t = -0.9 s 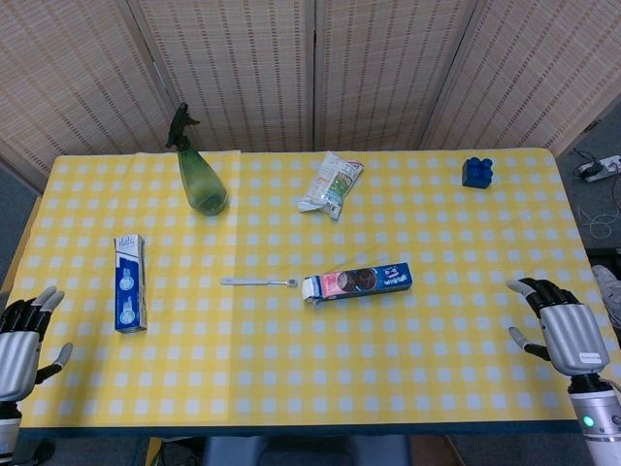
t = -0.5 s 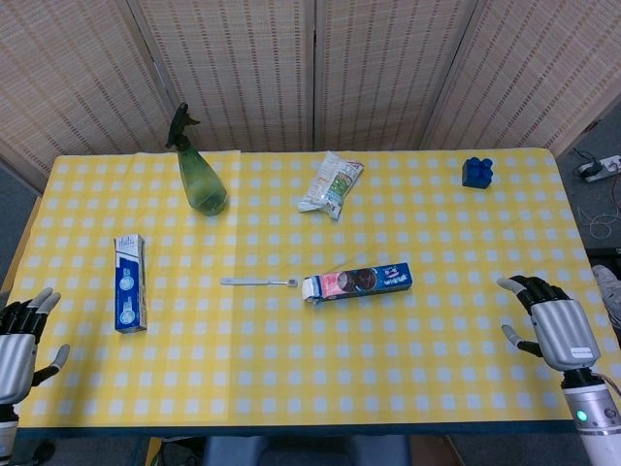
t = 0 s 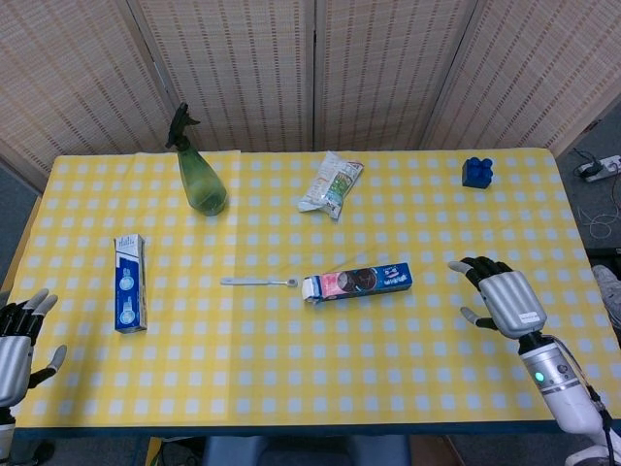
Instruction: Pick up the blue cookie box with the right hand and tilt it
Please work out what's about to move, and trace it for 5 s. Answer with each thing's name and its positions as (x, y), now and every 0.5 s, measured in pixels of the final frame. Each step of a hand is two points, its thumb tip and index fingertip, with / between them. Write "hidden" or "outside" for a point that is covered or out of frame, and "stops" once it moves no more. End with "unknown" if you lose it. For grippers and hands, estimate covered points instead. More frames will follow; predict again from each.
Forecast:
blue cookie box: (357, 282) (357, 282) (357, 282) (357, 282) (348, 282) (337, 260) (357, 240) (341, 256) (319, 299) (332, 303) (340, 305)
right robot hand: (463, 310)/(449, 264) (422, 297)/(402, 256) (407, 292)/(388, 255) (402, 289)/(385, 257) (394, 285)/(379, 258) (375, 271)/(359, 238) (388, 262)/(372, 228) (383, 283)/(363, 245) (359, 315)/(341, 280) (377, 310)/(359, 261) (387, 308)/(370, 250)

